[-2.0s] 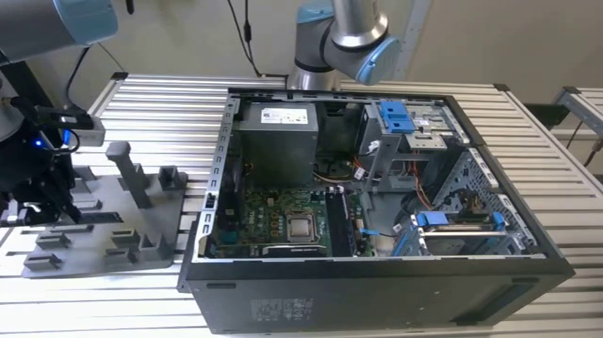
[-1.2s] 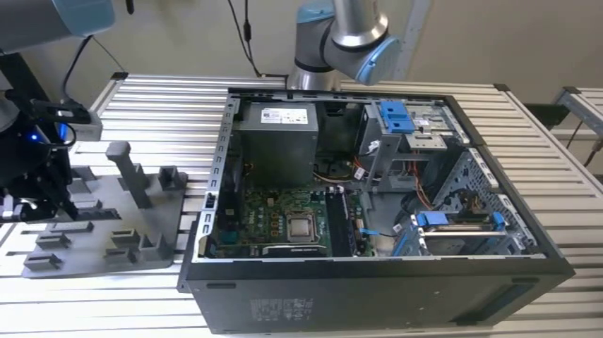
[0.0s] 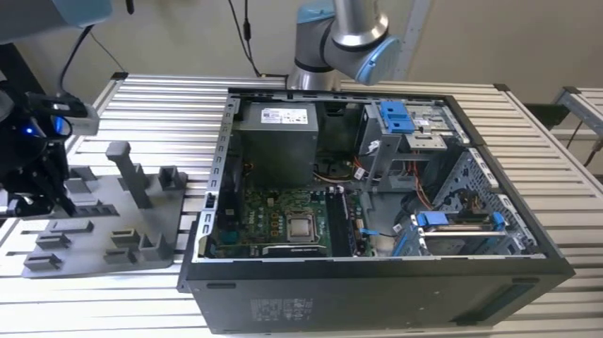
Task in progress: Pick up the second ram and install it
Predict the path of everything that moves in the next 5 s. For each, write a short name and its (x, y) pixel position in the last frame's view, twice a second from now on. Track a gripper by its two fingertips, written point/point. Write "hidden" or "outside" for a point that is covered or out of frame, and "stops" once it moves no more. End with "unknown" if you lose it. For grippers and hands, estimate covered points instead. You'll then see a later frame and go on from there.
RAM memory stick: (67, 212) (65, 210) (63, 209) (61, 207) (59, 205) (57, 202) (56, 200) (54, 197) (53, 195) stops
gripper: (68, 215)/(67, 218) (67, 214)/(66, 216) (65, 212)/(64, 215) (64, 210)/(63, 213) (62, 208)/(61, 211) (60, 206)/(59, 209) (58, 204)/(57, 206) (56, 201)/(55, 204) (54, 199)/(53, 202) stops

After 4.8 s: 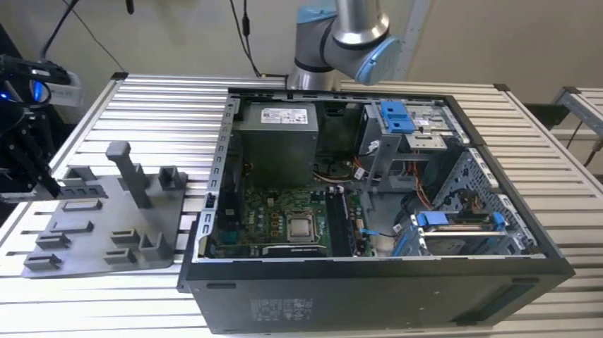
RAM memory stick: (51, 193) (49, 192) (46, 188) (43, 185) (41, 181) (38, 178) (35, 174) (33, 170) (29, 167) (25, 163) (21, 159)
gripper: (53, 197)/(51, 199) (51, 195)/(50, 197) (48, 192)/(47, 194) (45, 188)/(44, 191) (42, 185)/(41, 187) (39, 181)/(38, 184) (37, 178)/(35, 181) (33, 174)/(32, 177) (30, 171)/(29, 173) (27, 167)/(26, 170) (24, 163)/(22, 166)

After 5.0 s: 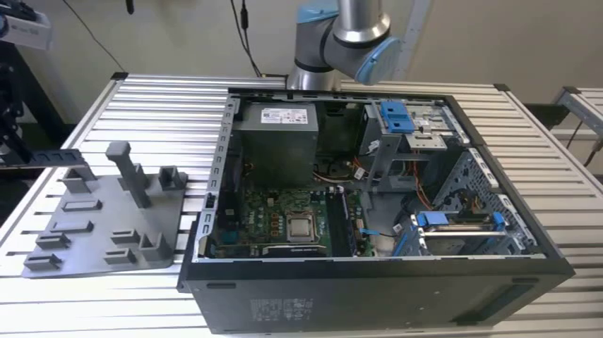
RAM memory stick: (21, 159) (18, 156) (16, 153) (12, 150) (9, 146) (6, 142) (3, 138) (3, 137) stops
gripper: (24, 163)/(22, 166) (22, 161)/(20, 163) (20, 158)/(18, 161) (18, 156)/(16, 159) (15, 152)/(13, 155) (11, 147)/(9, 150) (7, 143)/(5, 145) (5, 140)/(3, 143) (5, 140)/(2, 143) (5, 140)/(3, 143) (10, 140)/(8, 143)

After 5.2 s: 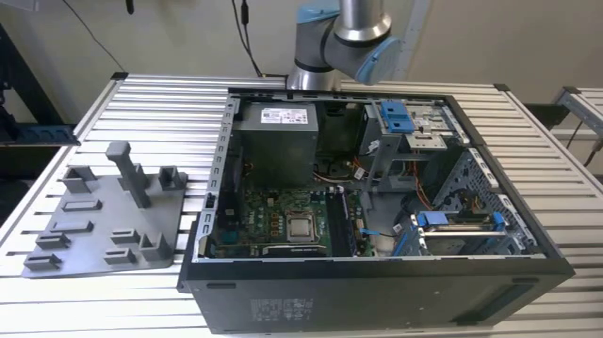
RAM memory stick: (9, 135) (17, 135) (24, 135) (31, 135) (38, 135) (46, 136) (53, 136) (60, 136) (67, 136) (74, 136) (81, 136)
gripper: (12, 140)/(10, 143) (19, 140)/(17, 143) (26, 140)/(24, 143) (33, 140)/(31, 143) (41, 140)/(39, 143) (49, 140)/(47, 142) (57, 140)/(55, 142) (63, 140)/(61, 142) (70, 140)/(68, 142) (76, 140)/(75, 142) (83, 140)/(81, 142)

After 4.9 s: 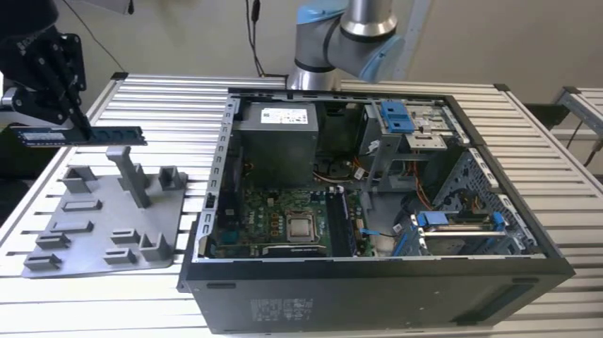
RAM memory stick: (79, 136) (86, 136) (93, 136) (100, 136) (105, 136) (113, 136) (125, 136) (139, 136) (155, 136) (173, 137) (191, 137)
gripper: (82, 140)/(80, 142) (88, 140)/(87, 142) (95, 140)/(94, 142) (102, 140)/(101, 142) (108, 140)/(107, 142) (115, 140)/(114, 142) (125, 139)/(123, 142) (139, 139)/(138, 142) (155, 139)/(154, 142) (173, 139)/(172, 142) (190, 139)/(189, 141)

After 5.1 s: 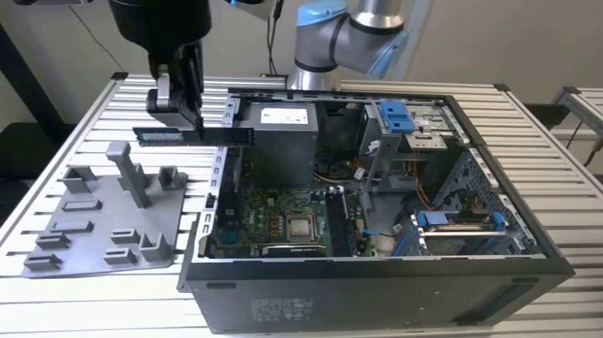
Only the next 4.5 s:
RAM memory stick: (194, 137) (210, 137) (225, 137) (239, 137) (252, 137) (264, 137) (276, 137) (287, 137) (298, 137) (309, 137)
gripper: (193, 139)/(193, 141) (209, 139)/(208, 141) (223, 139)/(223, 141) (237, 139)/(237, 141) (251, 139)/(251, 141) (263, 138)/(263, 141) (274, 138)/(274, 141) (285, 138)/(285, 141) (294, 138)/(295, 141) (306, 138)/(306, 141)

